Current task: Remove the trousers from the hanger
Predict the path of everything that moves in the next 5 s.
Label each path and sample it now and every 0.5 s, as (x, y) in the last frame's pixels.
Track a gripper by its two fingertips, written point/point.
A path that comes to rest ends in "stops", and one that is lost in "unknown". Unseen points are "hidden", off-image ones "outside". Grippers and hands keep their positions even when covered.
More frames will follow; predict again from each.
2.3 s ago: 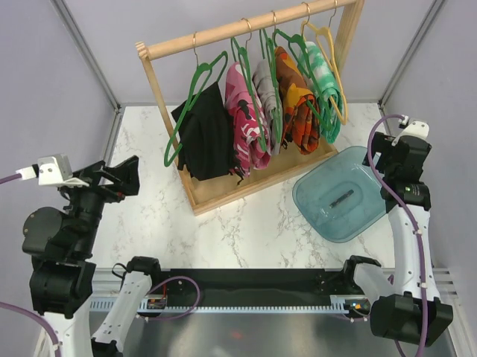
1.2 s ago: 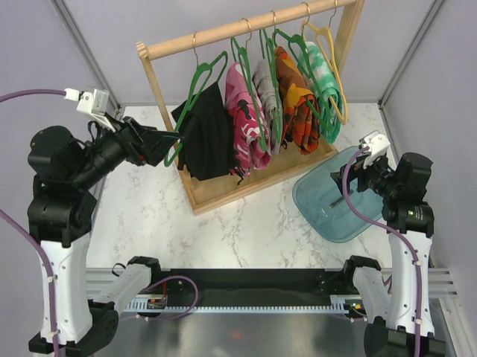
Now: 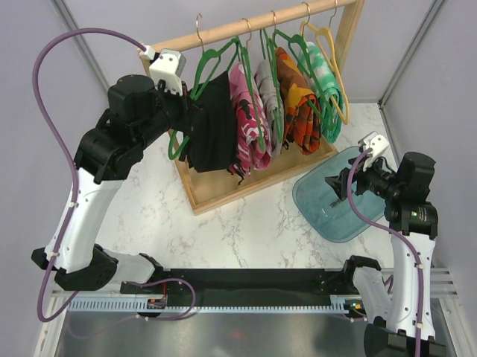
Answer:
black trousers: (212, 126) (207, 148) (205, 176) (201, 192) (197, 196) (192, 201) (197, 196) (213, 180) (263, 176) (317, 190) (363, 172)
green hanger: (203, 89) (194, 113) (186, 143) (181, 162) (178, 168) (175, 174) (174, 170) (178, 161) (181, 157) (175, 160) (177, 159)
robot's left gripper: (197, 105)/(197, 105) (179, 123)/(179, 123) (172, 170)/(172, 170) (174, 191)/(174, 191) (171, 198)/(171, 198) (168, 202)/(168, 202) (166, 198)/(166, 198) (166, 188)/(166, 188) (168, 184)/(168, 184) stops
robot's right gripper: (326, 178)/(348, 161) (318, 195)/(334, 171) (296, 221)/(298, 192) (239, 228)/(240, 197) (198, 208)/(213, 180) (189, 196)/(189, 196) (197, 195)/(197, 195) (231, 156)/(231, 156) (293, 146)/(293, 146) (339, 157)/(339, 157) (384, 157)/(384, 157)

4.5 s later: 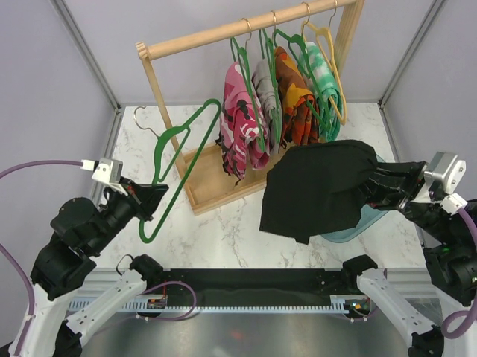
black trousers: (319, 190) (366, 171) (361, 192) (351, 190) (342, 188) stops
green hanger: (175, 160) (177, 159) (180, 155) (184, 139) (188, 122) (194, 101) (195, 99) (182, 104) (205, 157) (227, 207) (237, 217)
robot's left gripper: (167, 184)/(167, 184) (169, 182)/(169, 182) (172, 178)/(172, 178) (174, 171)/(174, 171) (181, 144)/(181, 144) (189, 120)/(189, 120) (192, 120)/(192, 120) (180, 124)/(180, 124) (166, 127)/(192, 127) (173, 131)/(199, 132) (198, 182)/(218, 186)
robot's right gripper: (342, 156)/(342, 156) (385, 158)/(385, 158) (378, 173)/(378, 173) (348, 175)/(375, 183) (342, 172)/(371, 177) (340, 173)/(368, 176) (340, 173)/(368, 175) (341, 173)/(370, 176) (342, 173)/(372, 176) (342, 173)/(372, 176) (320, 186)/(345, 176)

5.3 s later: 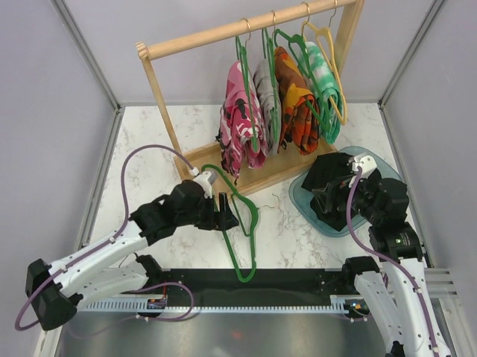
green hanger: (237, 217) (237, 217) (236, 217) (233, 217) (233, 213) (237, 202) (237, 194) (240, 186) (244, 173) (235, 148) (218, 115)
robot's left gripper: (219, 221)/(237, 222) (227, 223)/(244, 220) (238, 219)/(242, 218) (240, 217)/(240, 217) (242, 207)/(242, 207) (248, 193)/(248, 193) (246, 187)/(246, 187) (249, 190)/(252, 185) (242, 201)/(249, 205) (191, 197)/(198, 215) (175, 202)/(183, 219)
robot's right gripper: (313, 190)/(335, 179) (313, 190)/(336, 179) (313, 191)/(336, 179) (309, 195)/(330, 181) (291, 221)/(298, 200) (265, 250)/(267, 228) (250, 229)/(253, 223) (259, 221)/(259, 221) (278, 206)/(278, 206) (268, 177)/(268, 177) (246, 148)/(246, 148)

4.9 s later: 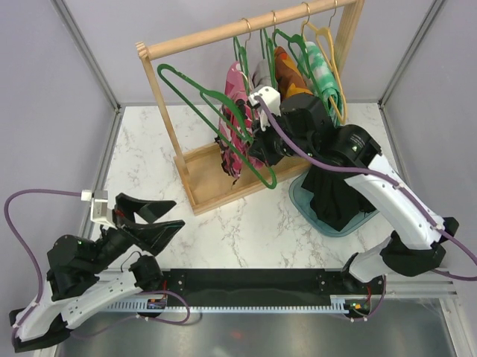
green hanger: (221, 119) (199, 99) (182, 84) (186, 77) (192, 77) (211, 100) (204, 91) (205, 97) (200, 97) (203, 99) (204, 97)
robot's left gripper: (176, 201)/(184, 219) (171, 202)/(179, 219) (171, 203)/(179, 220) (173, 204)/(182, 220) (174, 204)/(184, 220) (183, 199)/(196, 214) (200, 174)/(214, 191) (233, 124)/(255, 133) (247, 110)/(278, 111) (238, 105)/(260, 105) (243, 103)/(243, 103)
robot's right gripper: (250, 151)/(250, 151) (220, 133)/(220, 133) (208, 117)/(208, 117) (204, 109)/(204, 109) (200, 113)/(210, 106) (217, 112)/(236, 87) (247, 112)/(268, 84) (294, 113)/(320, 96) (314, 135)/(341, 120) (317, 142)/(344, 128) (317, 143)/(343, 130)

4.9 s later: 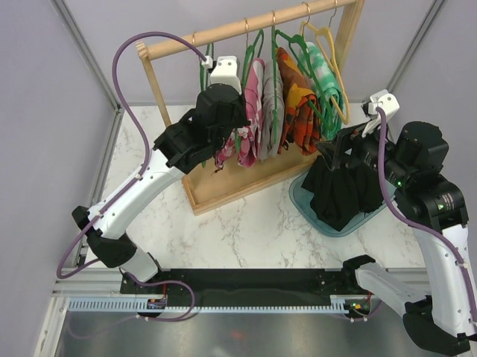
pink camouflage trousers: (241, 119) (238, 130) (234, 130) (229, 131) (226, 149) (225, 164) (225, 174) (224, 170) (224, 165) (226, 164) (232, 148)
green hanger: (247, 84) (243, 84) (238, 86) (226, 91) (218, 108) (215, 125) (213, 134) (211, 131) (210, 127) (210, 124) (216, 109)
robot's left gripper: (244, 103)/(244, 103) (238, 96)/(238, 96) (230, 99)/(230, 99) (216, 105)/(216, 105) (208, 126)/(208, 126) (203, 143)/(203, 143) (204, 149)/(204, 149) (202, 148)/(202, 148) (202, 146)/(202, 146) (200, 144)/(200, 144) (202, 137)/(202, 137)
robot's right gripper: (317, 143)/(343, 130) (318, 145)/(343, 133) (316, 147)/(340, 135) (313, 152)/(336, 139) (300, 177)/(313, 154) (266, 214)/(267, 186) (223, 210)/(235, 179) (209, 195)/(231, 172) (221, 174)/(231, 164) (227, 159)/(227, 159) (250, 107)/(250, 107)

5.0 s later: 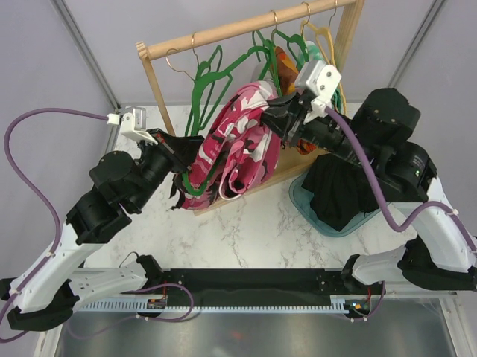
pink camouflage trousers: (233, 147) (246, 119) (308, 93) (409, 144) (385, 140) (380, 163) (374, 167) (370, 172) (366, 177) (358, 179) (348, 180)
green hanger: (216, 108) (218, 104) (221, 119) (221, 119) (221, 119) (219, 119) (209, 119) (206, 118) stops
robot's left gripper: (202, 136)/(202, 136) (205, 132)/(205, 132) (208, 141)/(208, 141) (208, 142)/(208, 142) (207, 142)/(207, 142) (206, 142)/(206, 142) (195, 143)/(195, 143) (192, 143)/(192, 143) stops
robot's right gripper: (251, 104)/(251, 104) (276, 62)/(276, 62) (374, 11)/(374, 11) outside (457, 75)/(457, 75) (441, 101)/(441, 101) (425, 111)/(425, 111) (418, 121)/(418, 121) (413, 130)/(413, 130) (401, 137)/(401, 137) (380, 141)/(380, 141)

